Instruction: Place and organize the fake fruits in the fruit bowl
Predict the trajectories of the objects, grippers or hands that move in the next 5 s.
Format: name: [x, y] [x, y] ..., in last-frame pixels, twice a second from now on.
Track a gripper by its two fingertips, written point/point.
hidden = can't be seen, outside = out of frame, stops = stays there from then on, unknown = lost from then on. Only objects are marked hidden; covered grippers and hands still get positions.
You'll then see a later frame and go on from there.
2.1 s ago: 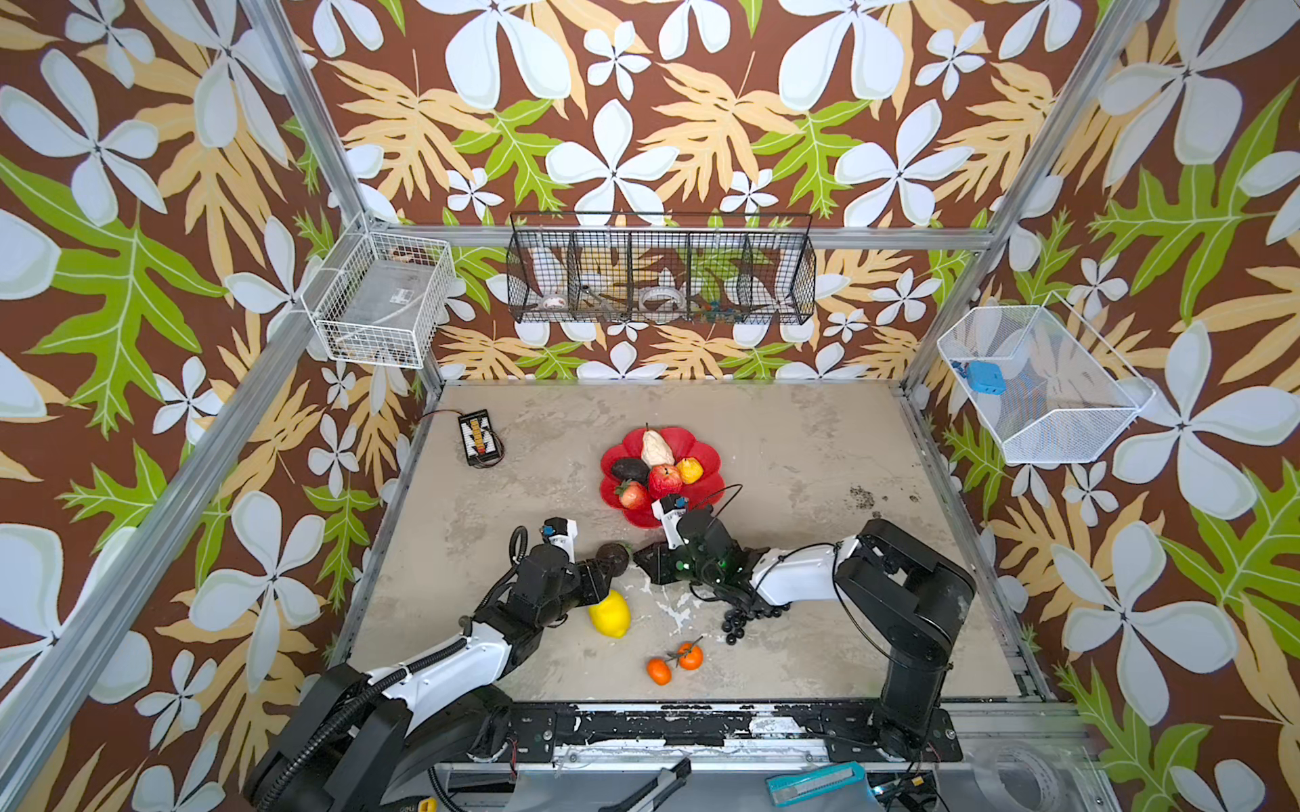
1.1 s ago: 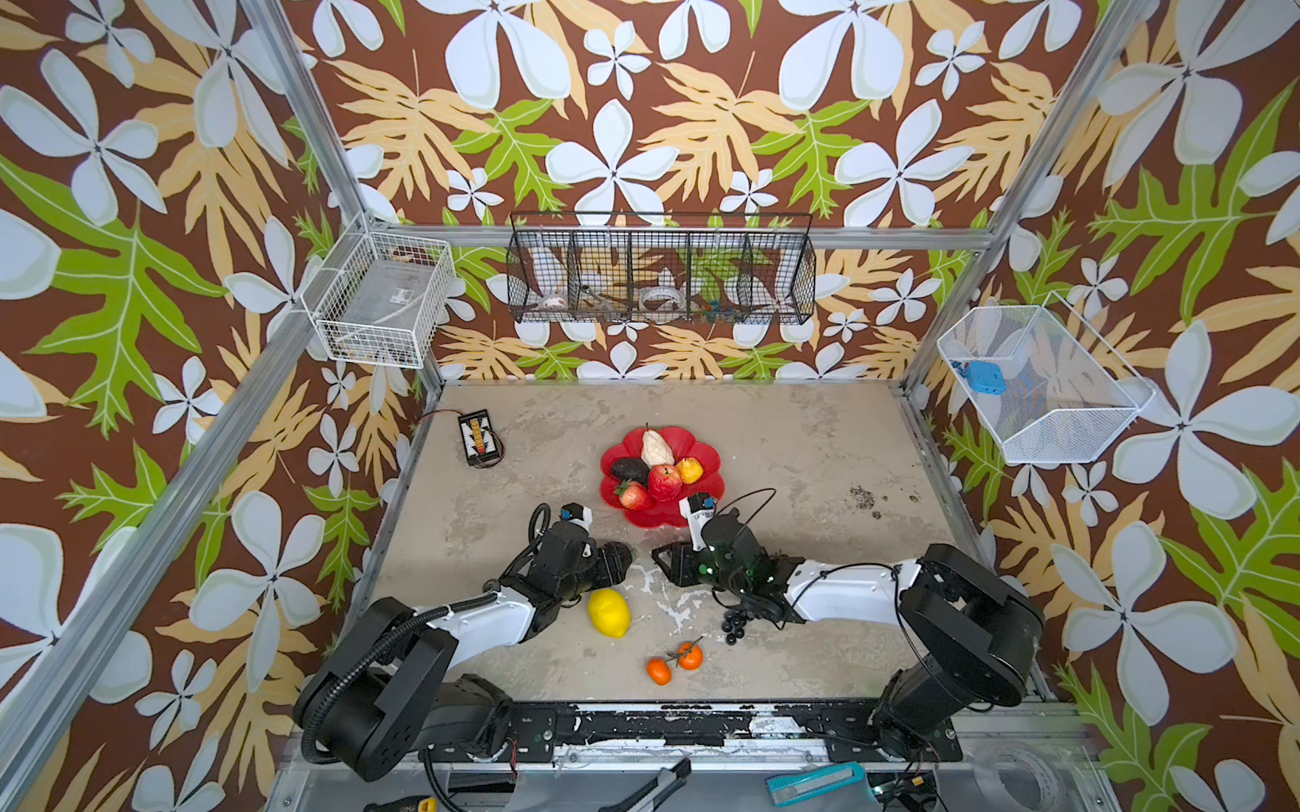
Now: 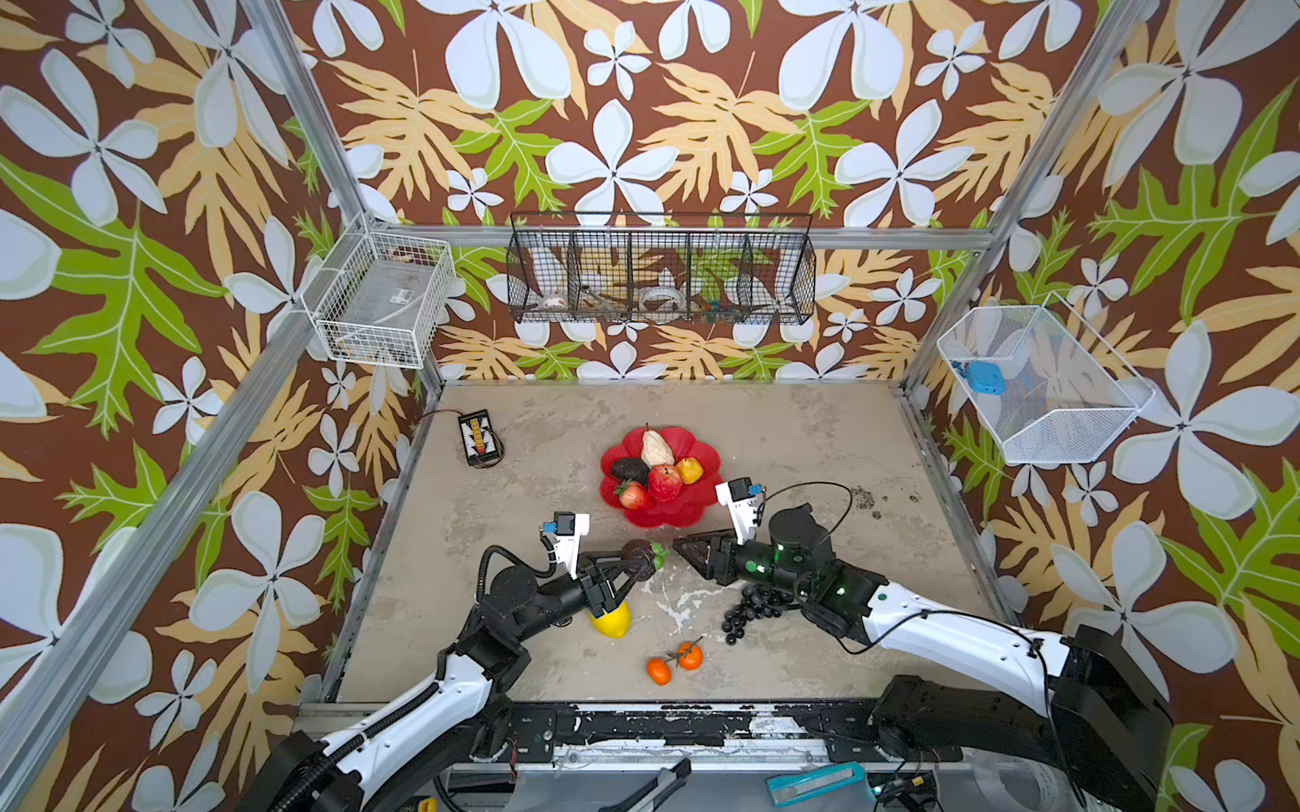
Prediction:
dark purple mangosteen with green cap: [642, 558] [644, 560] [644, 560] [646, 562] [648, 558] [665, 535] [680, 508] [668, 503] hidden hidden hidden
robot's left gripper: [634, 554]/[646, 561] [638, 553]/[648, 562] [638, 554]/[648, 562] [639, 556]/[649, 565] [639, 556]/[650, 566] [606, 539]/[632, 546] [565, 549]/[601, 549] stops
robot's right gripper: [674, 544]/[686, 540] [671, 553]/[679, 550] [667, 556]/[675, 552] [668, 556]/[674, 553] [669, 555]/[670, 555] [686, 523]/[687, 523] [690, 494]/[691, 493] [675, 490]/[676, 490] [666, 497]/[668, 496] [661, 502]/[664, 499] [653, 505]/[667, 493]

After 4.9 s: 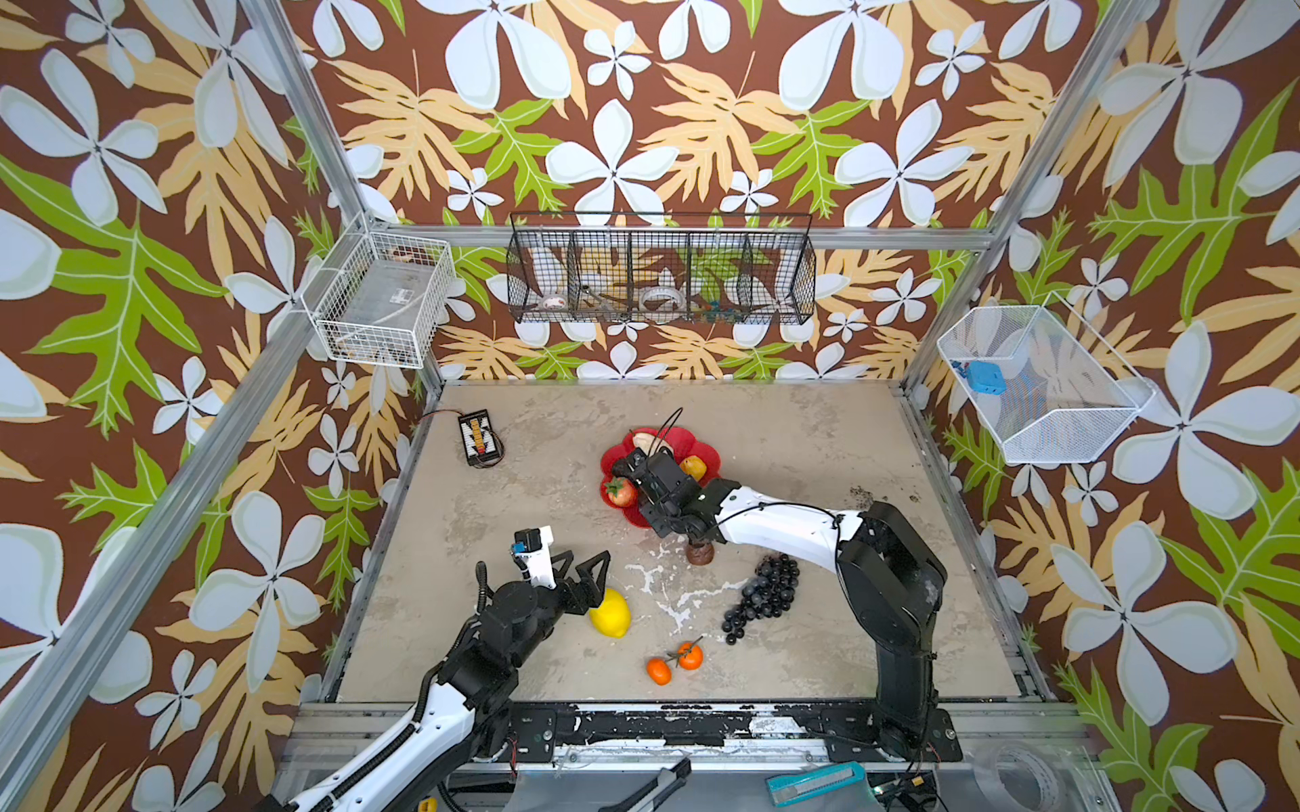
large yellow lemon: [609, 613] [609, 613] [609, 613] [609, 613] [609, 613] hidden hidden [646, 574] [679, 562] [682, 571] [682, 577]
robot's left gripper: [573, 553]/[608, 555] [573, 554]/[608, 555] [573, 553]/[616, 547] [579, 604]/[624, 591] [585, 612]/[633, 601] [593, 616]/[636, 612] [594, 609]/[627, 609] [629, 578]/[661, 586] [671, 547]/[699, 573] [679, 554]/[704, 586] [679, 560]/[703, 593]
robot's right gripper: [655, 504]/[668, 493] [651, 498]/[671, 483] [711, 545]/[744, 527] [743, 559]/[787, 546] [748, 574]/[791, 560] [748, 576]/[790, 561] [747, 575]/[789, 562] [743, 564]/[785, 553] [731, 561]/[765, 551] [689, 581]/[720, 566] [676, 581]/[704, 570]

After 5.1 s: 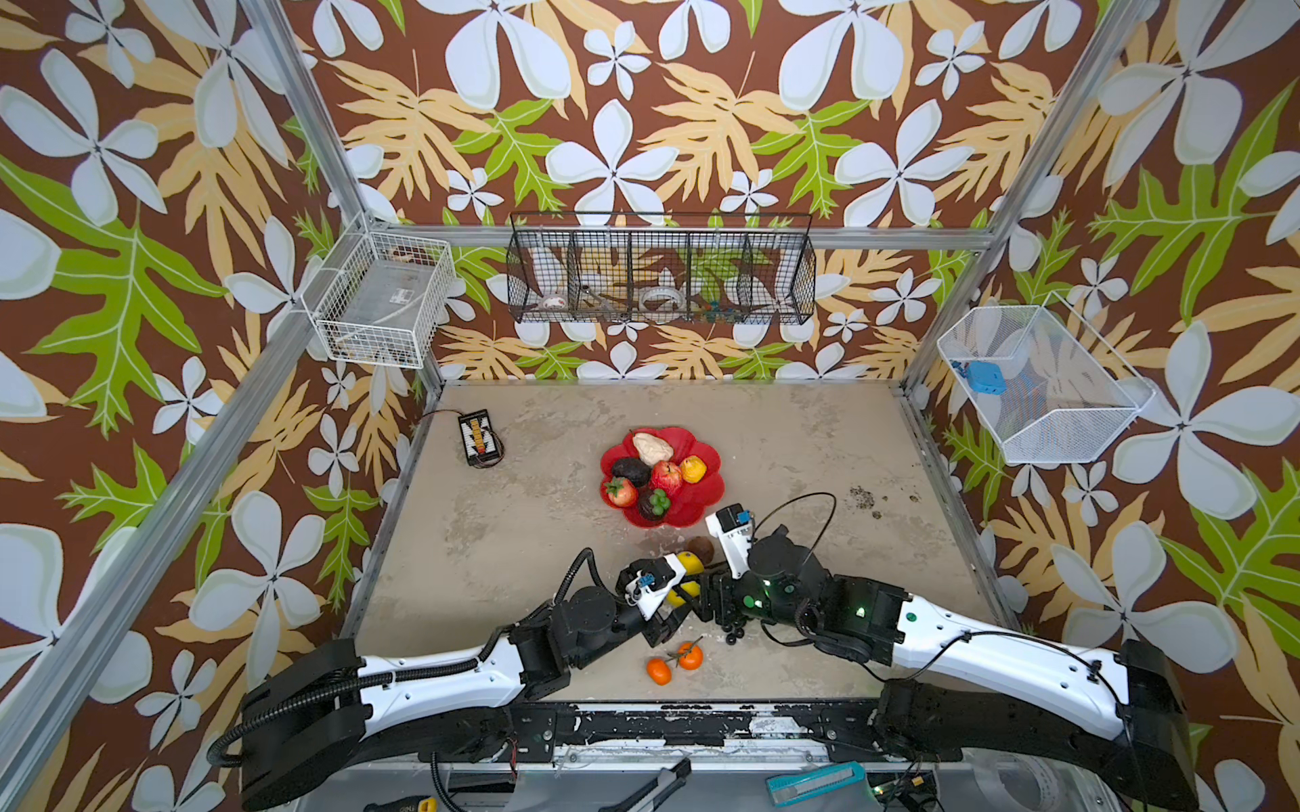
large yellow lemon: [682, 579] [680, 581] [693, 550] [691, 524] [689, 497] stops
robot's left gripper: [679, 560]/[703, 594] [677, 563]/[701, 597] [654, 547]/[695, 595] [587, 531]/[641, 557] stops
robot's right gripper: [673, 585]/[699, 574] [672, 587]/[692, 579] [685, 552]/[706, 548] [702, 501]/[722, 503] [683, 491]/[704, 498] [679, 491]/[700, 500] [675, 491]/[696, 501] [676, 491]/[698, 503] [675, 488]/[701, 502] [687, 485]/[715, 496] [685, 534]/[719, 533]

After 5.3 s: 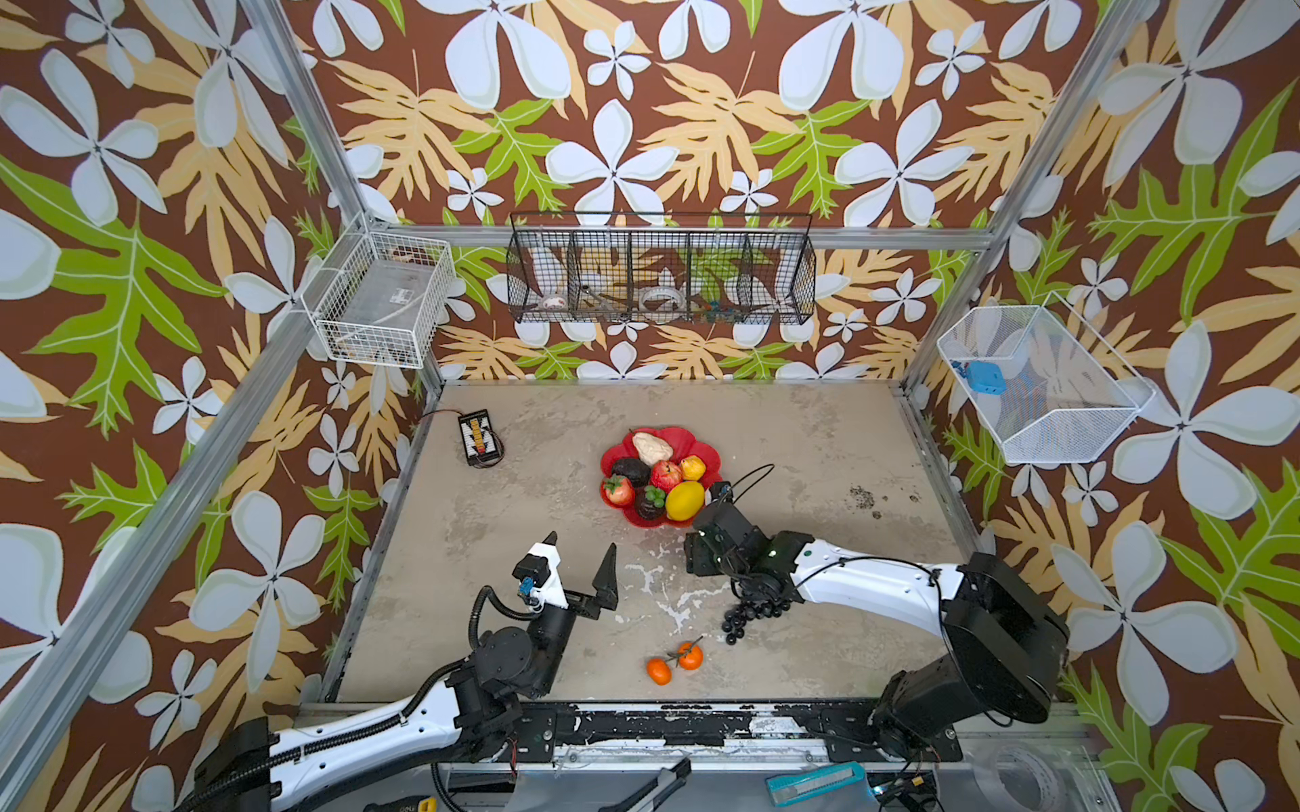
brown-green round fruit: hidden hidden hidden hidden hidden [715, 534] [708, 544] [697, 561] [687, 575] stops
robot's left gripper: [558, 534]/[614, 546] [561, 534]/[618, 546] [563, 533]/[620, 545] [562, 533]/[619, 545] [572, 527]/[628, 541] [618, 531]/[664, 554] [632, 536]/[668, 556] [656, 561]/[676, 568] stops
robot's right gripper: [686, 546]/[720, 543] [682, 552]/[714, 549] [685, 552]/[715, 548] [691, 552]/[716, 548] [692, 548]/[717, 543] [704, 543]/[723, 536] [698, 554]/[714, 544] [692, 575]/[705, 562] [678, 590]/[690, 574] stops

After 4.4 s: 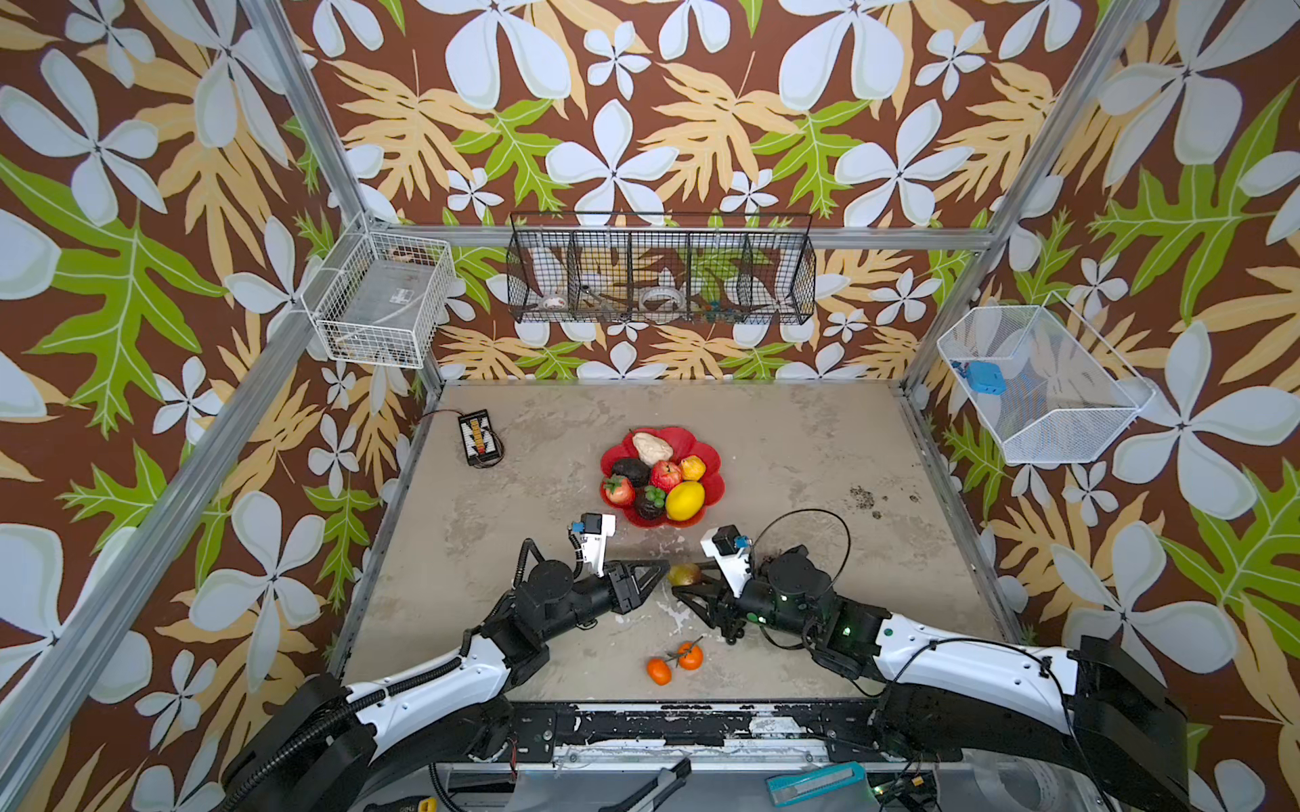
brown-green round fruit: [682, 577] [680, 577] [678, 577] [676, 577] [678, 552] [678, 522] hidden hidden hidden hidden [682, 445]
robot's left gripper: [657, 563]/[667, 564] [660, 567]/[666, 567] [660, 566]/[664, 566] [660, 562]/[661, 562] [667, 535]/[669, 535] [666, 469]/[669, 469] [681, 423]/[683, 423] [688, 418]/[690, 418] [683, 429]/[686, 429] [678, 421]/[698, 424] [640, 475]/[667, 476]
robot's right gripper: [674, 590]/[686, 573] [670, 589]/[682, 572] [667, 592]/[679, 575] [665, 591]/[678, 572] [669, 584]/[697, 555] [726, 555]/[766, 542] [748, 574]/[787, 569] [748, 576]/[786, 571] [749, 577]/[787, 571] [747, 579]/[786, 573] [736, 598]/[771, 587]

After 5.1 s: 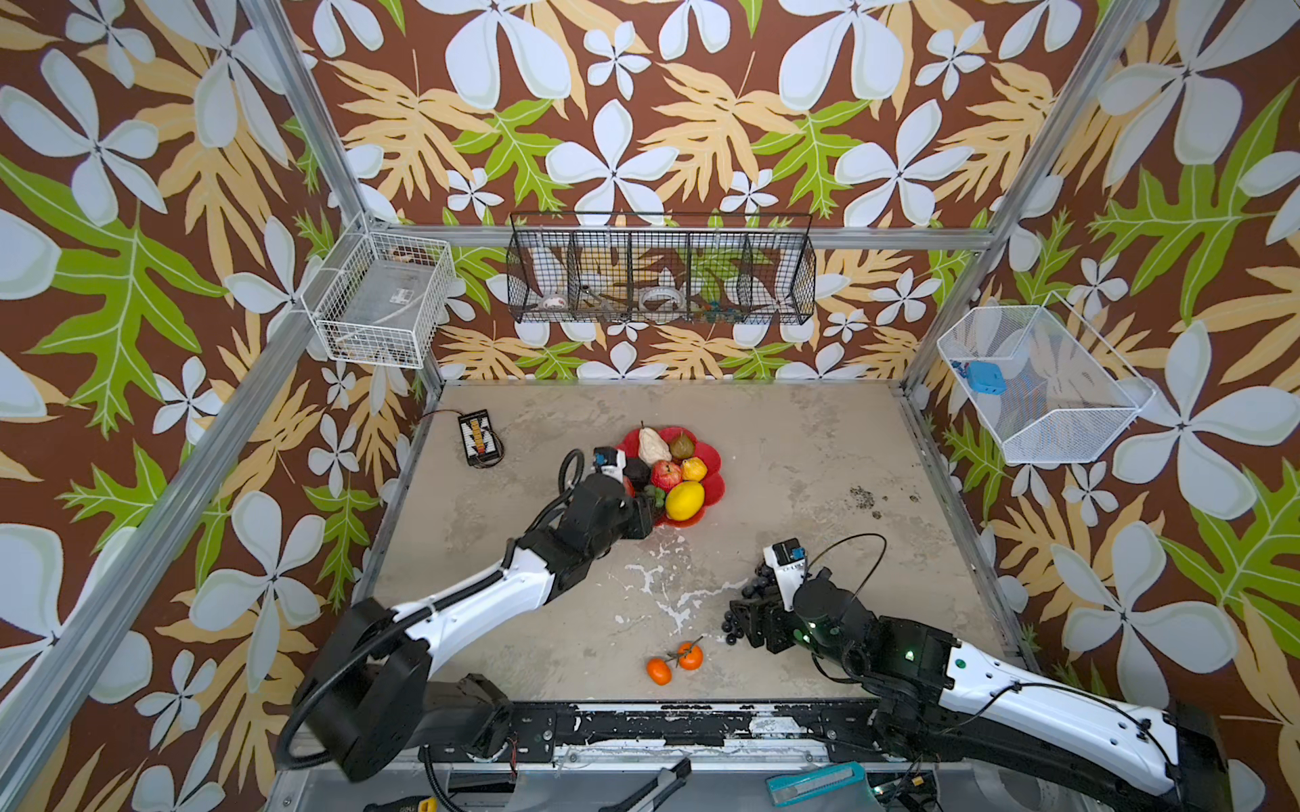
pair of small oranges on a stem: [674, 662] [674, 662] [674, 662] [674, 660] [673, 654] [676, 655] [674, 654] [671, 656] [668, 658] [674, 635] [685, 570]
robot's left gripper: [628, 499]/[655, 498] [574, 556]/[604, 557] stops
robot's right gripper: [731, 606]/[764, 593] [697, 671]/[726, 641] [688, 675]/[720, 637] [680, 661]/[714, 626] [674, 640]/[709, 610] [682, 634]/[705, 612] [685, 641]/[704, 621] [689, 660]/[701, 645] [693, 664]/[697, 659] [692, 655]/[693, 654] [706, 567]/[707, 566]

